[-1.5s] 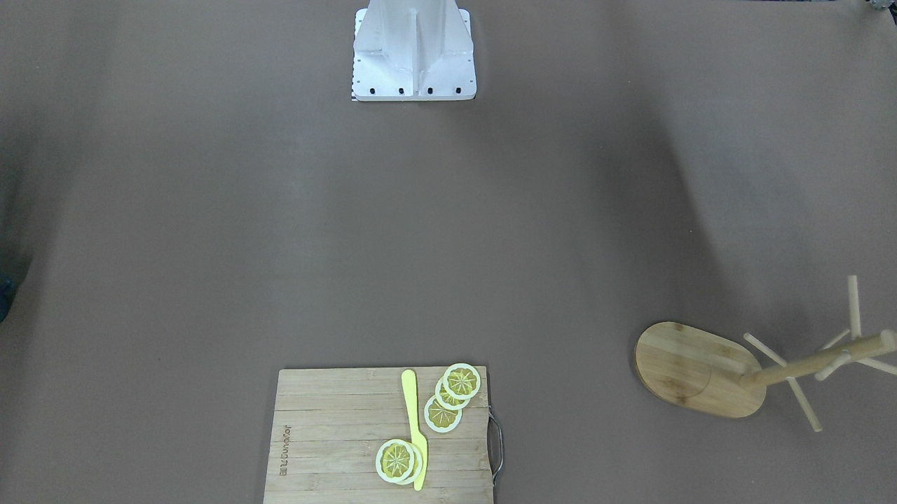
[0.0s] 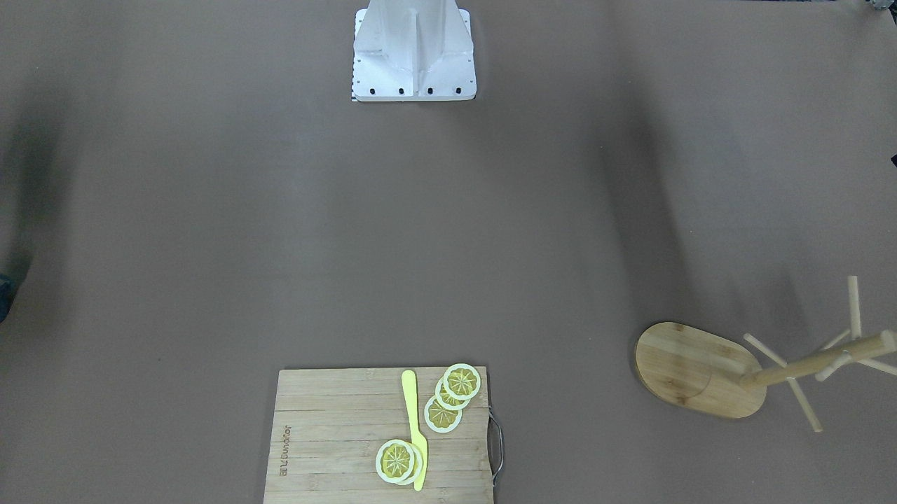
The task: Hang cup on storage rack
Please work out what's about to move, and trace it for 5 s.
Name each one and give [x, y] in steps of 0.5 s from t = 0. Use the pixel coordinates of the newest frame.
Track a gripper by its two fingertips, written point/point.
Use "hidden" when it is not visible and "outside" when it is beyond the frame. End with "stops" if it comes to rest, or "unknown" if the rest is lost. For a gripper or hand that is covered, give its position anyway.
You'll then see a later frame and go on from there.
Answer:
blue cup: [3, 298] [3, 298] [3, 298] [34, 296] [76, 292] [117, 289] [248, 244] [383, 197] [399, 199] [415, 201] [423, 202]
robot's left gripper: outside/[891, 164] outside/[894, 167] outside outside outside outside outside outside outside outside [893, 205]/[842, 183]
robot's right gripper: outside outside outside outside outside [75, 290]/[73, 290] [252, 240]/[249, 240] [359, 199]/[357, 200] [392, 196]/[389, 196] [407, 203]/[397, 204] [416, 196]/[368, 201]

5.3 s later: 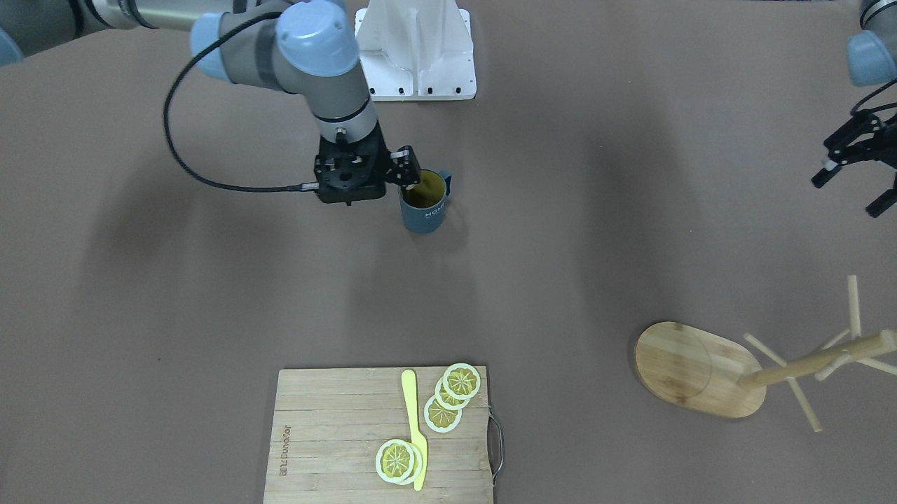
blue cup: [423, 202] [423, 202] [423, 202] [423, 202] [423, 202] [423, 202] [423, 202] [423, 202] [423, 202] [431, 216] [443, 240]
robot's left gripper: [796, 224]/[750, 192] [641, 220]/[596, 180] [575, 198]/[530, 160] [533, 164]/[491, 135] [495, 170]/[456, 142] [483, 176]/[445, 150] [463, 177]/[427, 151] [459, 187]/[429, 166] [458, 191]/[432, 174] [443, 189]/[432, 181] [450, 207]/[441, 201]
robot's right gripper: [358, 214]/[304, 218] [247, 260]/[188, 264] [150, 307]/[86, 314] [118, 335]/[54, 344] [117, 343]/[54, 352] stops

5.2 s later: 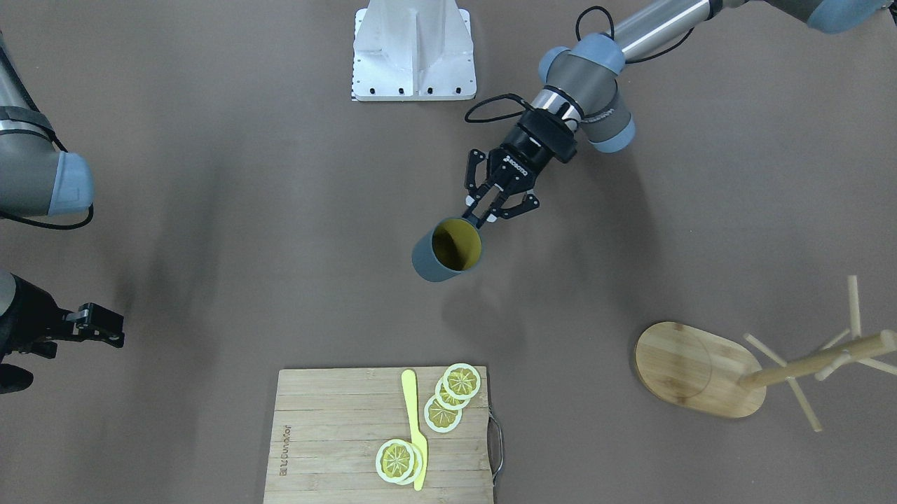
blue cup: [447, 249] [567, 322] [683, 392] [729, 401] [776, 410] [795, 397] [803, 386] [805, 384] stops
robot's left gripper: [469, 229]/[459, 221] [569, 282]/[562, 276] [695, 356]/[699, 357] [745, 377]/[759, 382] [781, 374]/[799, 380] [797, 350]/[814, 356] [805, 342]/[823, 347] [804, 336]/[821, 342] [801, 326]/[818, 332] [789, 298]/[842, 316] [809, 267]/[877, 287]
robot's right gripper: [120, 341]/[58, 351] [113, 346]/[50, 356] [110, 350]/[45, 361] [112, 351]/[46, 363] [115, 350]/[49, 362] [120, 348]/[55, 359] [124, 346]/[60, 358] [136, 345]/[72, 356] stops

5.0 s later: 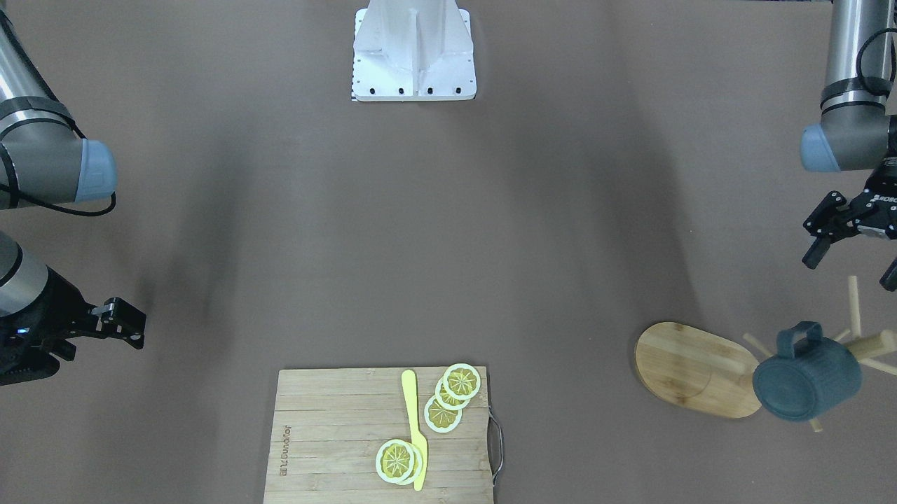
robot's left gripper: [811, 265]/[876, 284] [840, 253]/[870, 257] outside outside outside outside/[896, 213] outside/[875, 191] outside/[880, 185] outside/[876, 186] stops
robot's right gripper: [139, 343]/[76, 354] [138, 344]/[75, 354] [131, 349]/[66, 359] [118, 357]/[51, 366] [62, 362]/outside outside outside outside outside outside outside

